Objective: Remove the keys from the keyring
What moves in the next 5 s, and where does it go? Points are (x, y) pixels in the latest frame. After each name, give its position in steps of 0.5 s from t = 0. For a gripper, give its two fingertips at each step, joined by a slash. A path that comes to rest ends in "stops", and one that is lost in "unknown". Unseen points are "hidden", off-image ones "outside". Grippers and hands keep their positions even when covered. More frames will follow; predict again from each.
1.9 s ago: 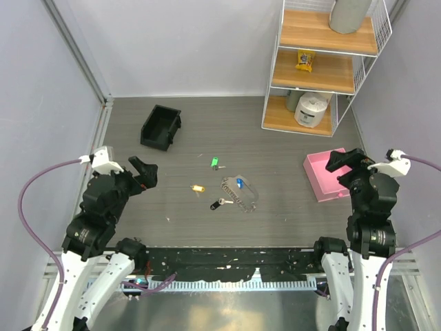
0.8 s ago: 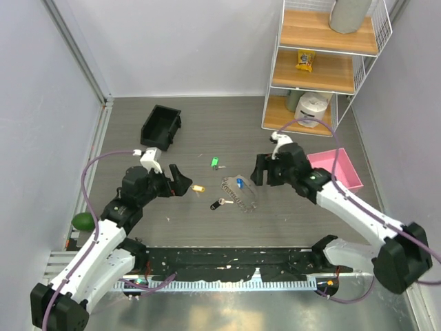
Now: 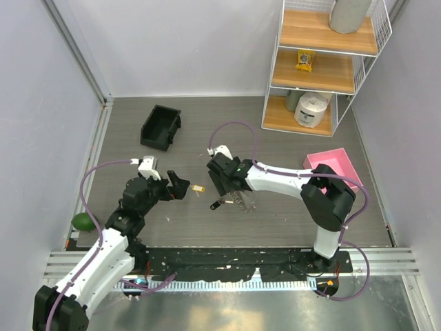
metal keyring holder with blue-tagged keys: (240, 193) (240, 193) (240, 193) (244, 194) (250, 186) (247, 177) (247, 177) stops
robot's left gripper: (168, 180)/(188, 180) (168, 180)/(188, 181) (167, 180)/(187, 180) (167, 179)/(187, 180) (182, 179)/(200, 182) (197, 160)/(211, 171) (215, 161)/(224, 182) (219, 158)/(226, 175) (225, 158)/(231, 172) (229, 161)/(231, 166) (220, 162)/(221, 162)
robot's right gripper: (225, 189)/(241, 180) (227, 195)/(242, 188) (227, 193)/(242, 188) (236, 196)/(245, 193) (246, 182)/(253, 180) (240, 173)/(245, 169) (239, 171)/(243, 167) (239, 173)/(242, 169) (238, 173)/(241, 169) (237, 173)/(240, 169) (240, 176)/(244, 172)

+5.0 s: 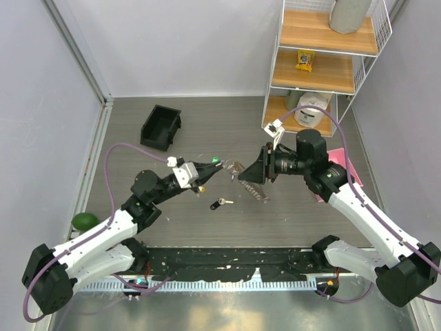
metal keyring holder with blue-tagged keys: (246, 180) (224, 172) (222, 194) (222, 198) (205, 200) (220, 207) (226, 211) (210, 207) (217, 207) (214, 211) (216, 213)
robot's left gripper: (220, 163)/(221, 163) (220, 169)/(220, 169) (216, 179)/(217, 180) (216, 192)/(216, 192) (218, 194)/(219, 194) (219, 195)/(220, 195) (220, 196)/(220, 197) (220, 198)/(220, 198) stops
robot's right gripper: (240, 176)/(244, 173) (243, 182)/(251, 177) (246, 180)/(253, 172) (240, 180)/(244, 171) (233, 197)/(233, 187) (229, 200)/(229, 193) (223, 202)/(223, 195) (221, 204)/(221, 199) stops

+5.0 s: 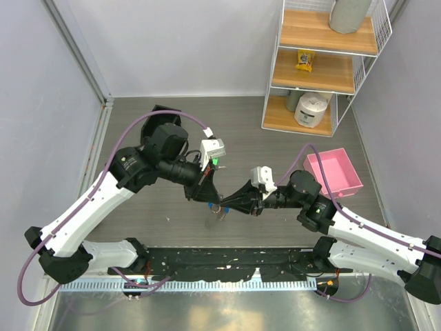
metal keyring holder with blue-tagged keys: (216, 213) (217, 212) (220, 214) (220, 212) (224, 209) (229, 209) (225, 208) (210, 206) (219, 214) (210, 208) (208, 210)
robot's right gripper: (220, 203)/(220, 201) (222, 203)/(222, 203) (227, 203)/(227, 202) (229, 202)/(229, 201) (230, 197)/(230, 196) (231, 195)/(231, 195) (232, 195)/(232, 194) (231, 202)/(232, 195) (225, 202)/(227, 194) (220, 204)/(221, 198) (216, 209)/(216, 203)

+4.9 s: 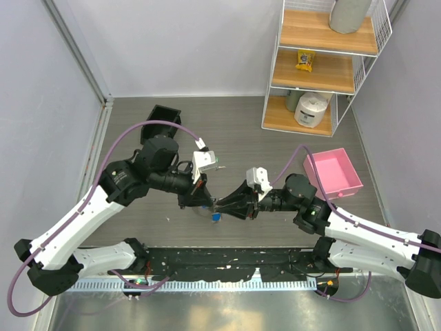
metal keyring holder with blue-tagged keys: (207, 210) (209, 214) (207, 212) (206, 212) (208, 212) (214, 211) (215, 214) (212, 214) (217, 211) (222, 209) (224, 203)
robot's right gripper: (216, 209)/(216, 203) (214, 210)/(214, 204) (213, 206)/(214, 201) (214, 203)/(214, 199) (215, 199)/(216, 196) (216, 201)/(217, 196) (215, 203)/(216, 198) (215, 201)/(215, 200) (218, 195)/(218, 195) (223, 190)/(223, 190) (223, 188)/(223, 187)

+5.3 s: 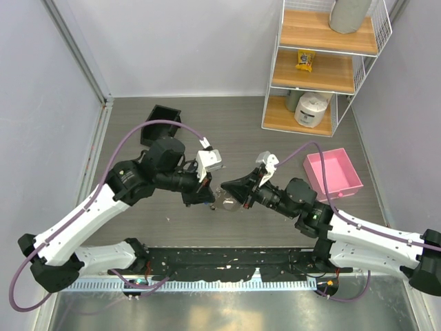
metal keyring holder with blue-tagged keys: (225, 199) (223, 203) (221, 210) (218, 213) (220, 214) (218, 217) (216, 219) (217, 216) (219, 211) (221, 207) (218, 210)
robot's right gripper: (223, 183)/(223, 183) (225, 181)/(228, 179) (227, 190)/(231, 184) (225, 200)/(227, 193) (220, 203)/(222, 196) (217, 203)/(219, 196) (213, 207)/(214, 202) (214, 205)/(214, 204) (216, 197)/(216, 197) (223, 194)/(223, 193) (226, 190)/(229, 185)

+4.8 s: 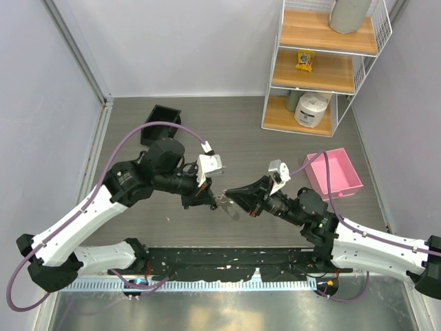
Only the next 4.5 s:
metal keyring holder with blue-tagged keys: (226, 205) (210, 216) (220, 213) (215, 214) (214, 215) (212, 215) (211, 213) (219, 208) (222, 209) (214, 206)
robot's left gripper: (215, 201)/(215, 202) (211, 205)/(211, 206) (212, 206)/(212, 207) (211, 207)/(211, 208) (211, 209)/(211, 210) (210, 212)/(210, 212) (211, 209)/(211, 210) (211, 204)/(211, 205) (212, 195)/(212, 196) (212, 197)/(212, 198)
robot's right gripper: (227, 191)/(227, 189) (224, 198)/(228, 190) (217, 201)/(219, 192) (213, 208)/(214, 199) (211, 210)/(212, 200) (212, 208)/(212, 207) (216, 205)/(216, 204) (224, 188)/(224, 188) (225, 194)/(225, 193) (221, 204)/(222, 199)

